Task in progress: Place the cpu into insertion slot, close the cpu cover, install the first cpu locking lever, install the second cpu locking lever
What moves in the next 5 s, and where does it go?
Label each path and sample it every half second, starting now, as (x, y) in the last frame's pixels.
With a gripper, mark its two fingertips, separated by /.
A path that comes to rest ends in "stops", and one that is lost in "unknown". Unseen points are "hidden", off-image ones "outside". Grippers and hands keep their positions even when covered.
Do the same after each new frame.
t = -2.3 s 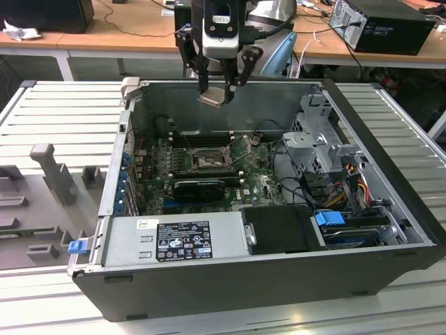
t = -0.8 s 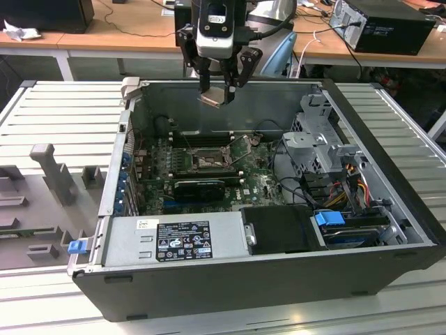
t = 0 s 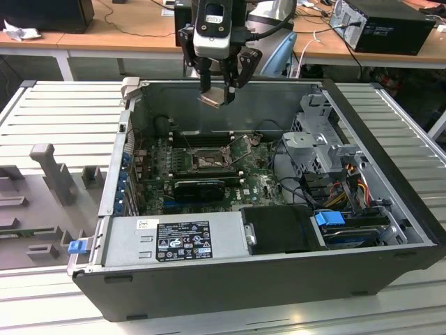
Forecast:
gripper: (227, 104)/(207, 94) (227, 104)/(208, 94) (227, 105)/(208, 94) (227, 105)/(209, 94) (227, 106)/(210, 94) (227, 106)/(211, 95) (227, 107)/(212, 95) (227, 108)/(214, 95) (226, 110)/(215, 96) (225, 111)/(217, 97) (225, 112)/(218, 98)

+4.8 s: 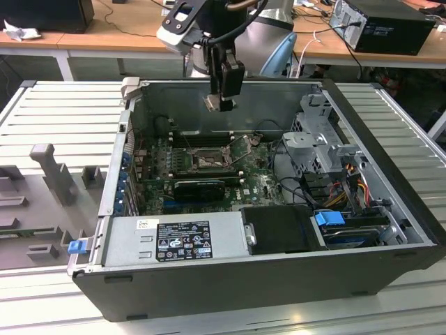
silver CPU chip: (220, 103) (220, 104) (221, 107) (221, 110) (220, 113) (220, 117) (220, 120) (219, 124) (218, 127) (218, 131) (217, 135)
gripper: (225, 112)/(218, 97) (224, 114)/(219, 99) (223, 116)/(220, 101) (223, 119)/(220, 104) (222, 122)/(220, 108) (222, 126)/(220, 111) (221, 128)/(220, 113) (220, 132)/(219, 117) (220, 136)/(218, 121) (220, 140)/(217, 125) (220, 144)/(216, 129)

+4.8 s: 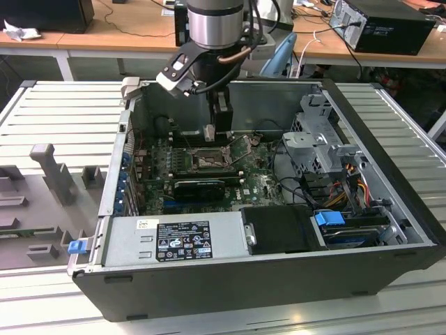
silver CPU chip: (217, 133) (217, 137) (217, 141) (216, 146) (215, 150) (214, 152) (212, 154) (210, 155) stops
gripper: (220, 143)/(217, 128) (220, 146)/(216, 132) (219, 151)/(216, 136) (218, 156)/(216, 141) (217, 158)/(216, 144) (215, 161)/(213, 146) (213, 163)/(211, 149) (211, 164)/(209, 150) stops

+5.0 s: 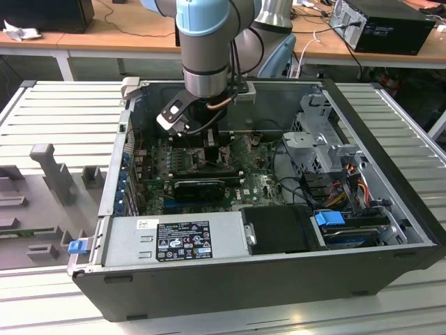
gripper: (211, 167)/(210, 153) (211, 167)/(210, 154) (211, 168)/(210, 153) (211, 168)/(210, 151) (212, 164)/(210, 150) (211, 157)/(211, 154) (211, 154)/(211, 153) (212, 152)/(212, 152) (212, 150)/(212, 150) (216, 150)/(216, 150) (217, 150)/(217, 150)

